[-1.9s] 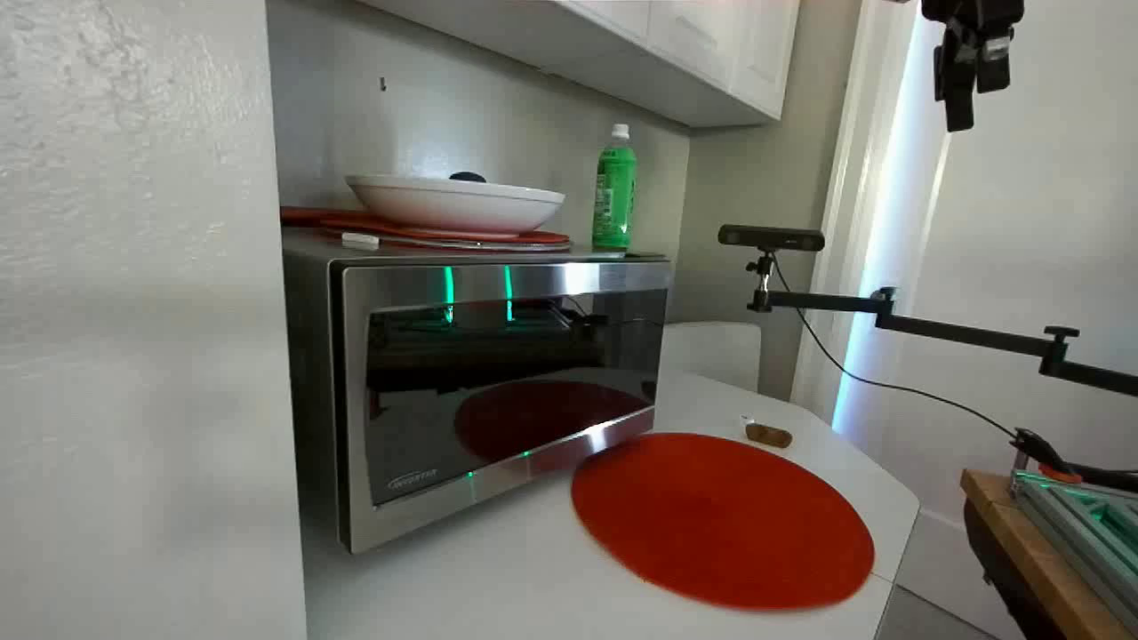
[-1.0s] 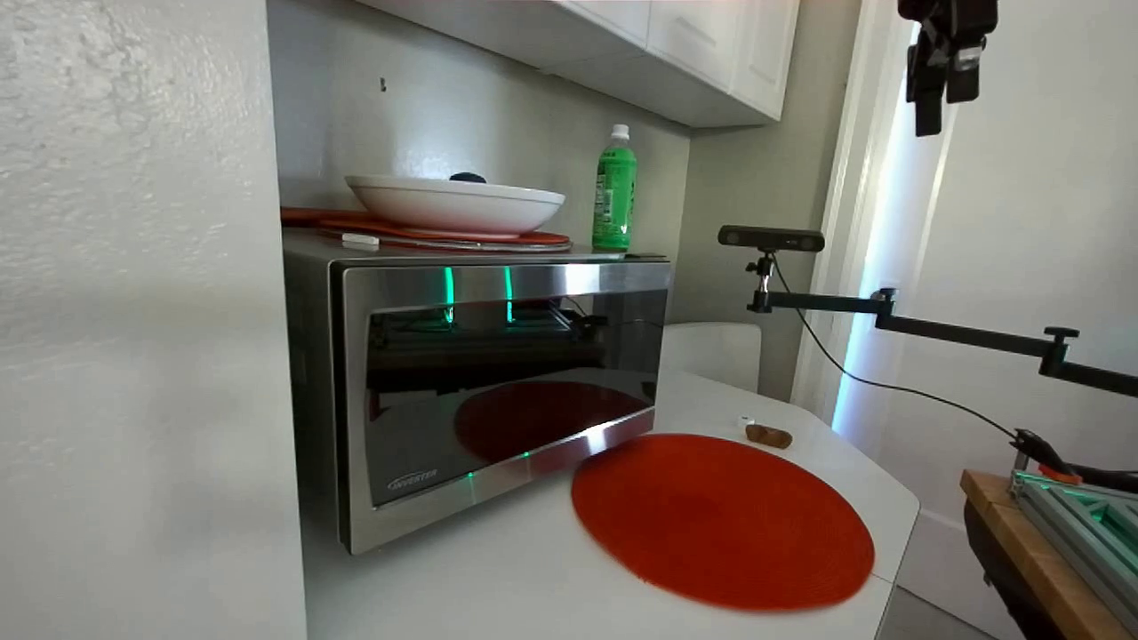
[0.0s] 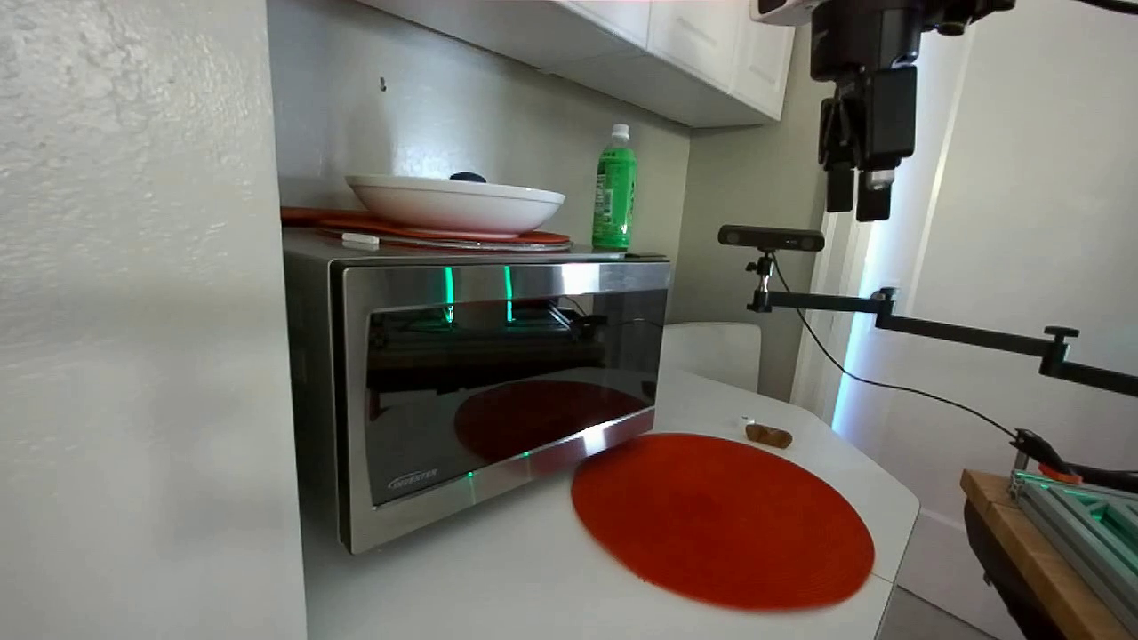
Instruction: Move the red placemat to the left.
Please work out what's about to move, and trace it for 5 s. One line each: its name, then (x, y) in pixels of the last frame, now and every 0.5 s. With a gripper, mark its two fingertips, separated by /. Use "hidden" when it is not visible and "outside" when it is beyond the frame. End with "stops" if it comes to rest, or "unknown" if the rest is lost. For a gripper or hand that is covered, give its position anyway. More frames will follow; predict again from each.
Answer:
gripper: (841, 213)/(871, 221) (833, 232)/(861, 248) (816, 293)/(831, 329) (765, 369)/(751, 417) (723, 401)/(692, 455) (717, 411)/(683, 466) (708, 424)/(672, 480) (682, 454)/(639, 508) (644, 470)/(596, 522) (647, 506)/(599, 565) (652, 501)/(605, 561)

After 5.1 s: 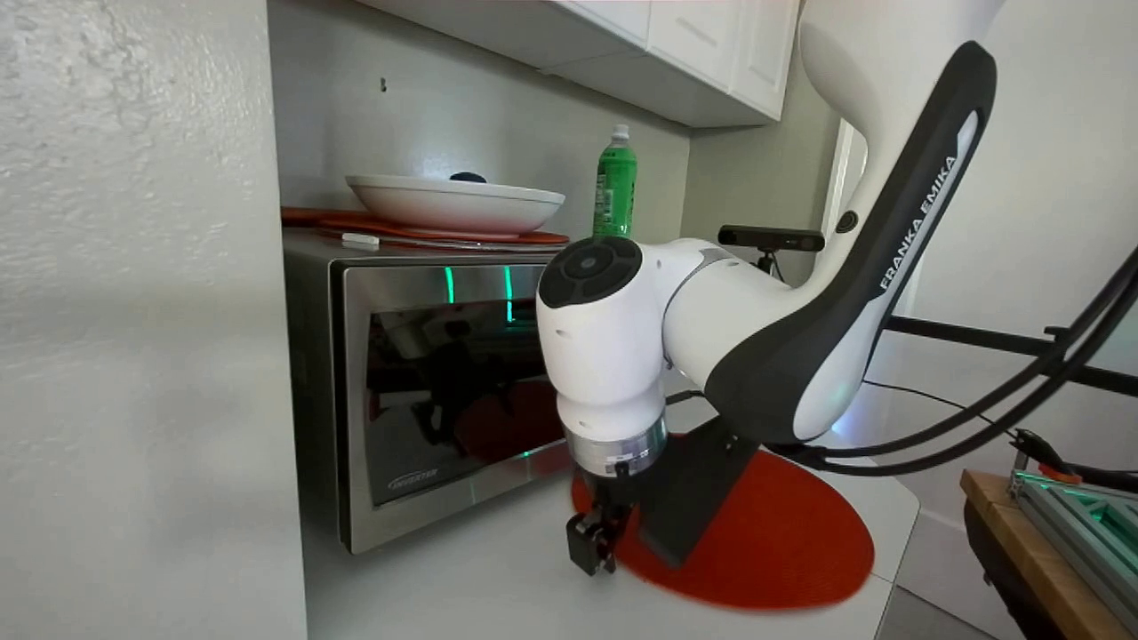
round red placemat: (720, 519) (720, 519) (720, 519) (719, 520) (713, 529) (695, 546) (669, 565) (633, 584) (613, 595) (598, 603) (589, 608)
gripper: (655, 500)/(608, 560) (664, 497)/(618, 557) (666, 517)/(634, 562) (655, 528)/(639, 551) (621, 521)/(619, 523) (600, 532)/(598, 534) (566, 547)/(564, 549) (531, 578)/(529, 581) (515, 614)/(513, 618) (506, 613)/outside (469, 582)/outside

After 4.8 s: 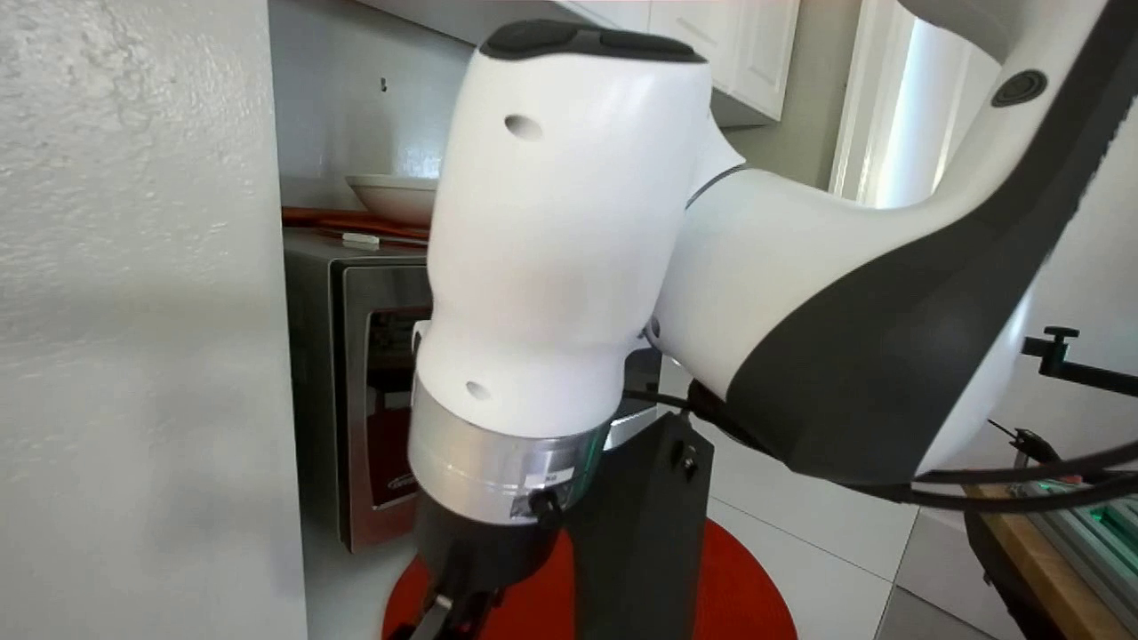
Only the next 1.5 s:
gripper: (486, 598)/outside (452, 552)/outside (497, 458)/(408, 517) (589, 396)/(524, 451)

